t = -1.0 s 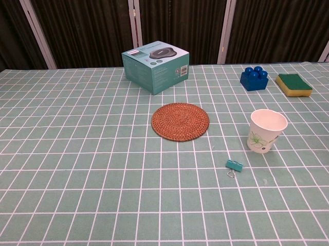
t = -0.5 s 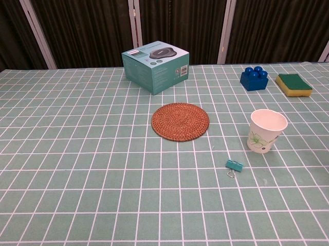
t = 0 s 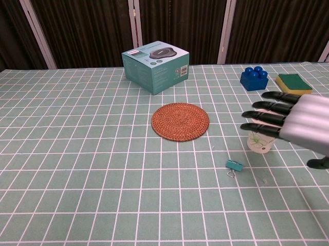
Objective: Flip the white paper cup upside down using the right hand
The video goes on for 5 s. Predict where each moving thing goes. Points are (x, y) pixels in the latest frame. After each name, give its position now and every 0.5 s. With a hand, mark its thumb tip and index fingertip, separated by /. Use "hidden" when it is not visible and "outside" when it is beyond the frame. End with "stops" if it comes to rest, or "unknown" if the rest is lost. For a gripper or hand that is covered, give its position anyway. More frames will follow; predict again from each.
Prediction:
white paper cup: (266, 131) (267, 131) (270, 128) (267, 123) (257, 122) (251, 136) (239, 132) (240, 135) (243, 138) stops
right robot hand: (307, 163)/(241, 127) (279, 147)/(228, 133) (272, 140)/(235, 126) (268, 136)/(239, 121) (258, 137)/(232, 113) (251, 152)/(227, 121) (269, 154)/(227, 107) (258, 150)/(198, 130) (254, 152)/(202, 139) (248, 151)/(210, 142) (246, 150)/(210, 141)

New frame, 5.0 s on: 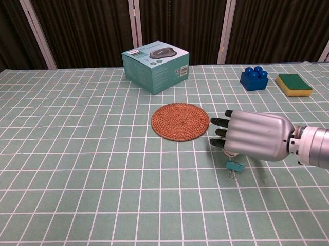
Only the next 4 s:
white paper cup: (242, 137) (235, 123) (234, 126) (220, 143) (223, 148) (234, 151) (239, 155) (243, 157) (243, 158)
right robot hand: (246, 150)/(210, 141) (239, 138)/(203, 118) (233, 138)/(210, 106) (219, 154)/(197, 122) (222, 160)/(200, 128) (237, 165)/(212, 130) (249, 175)/(216, 128) (269, 162)/(234, 106) (295, 141)/(259, 76)

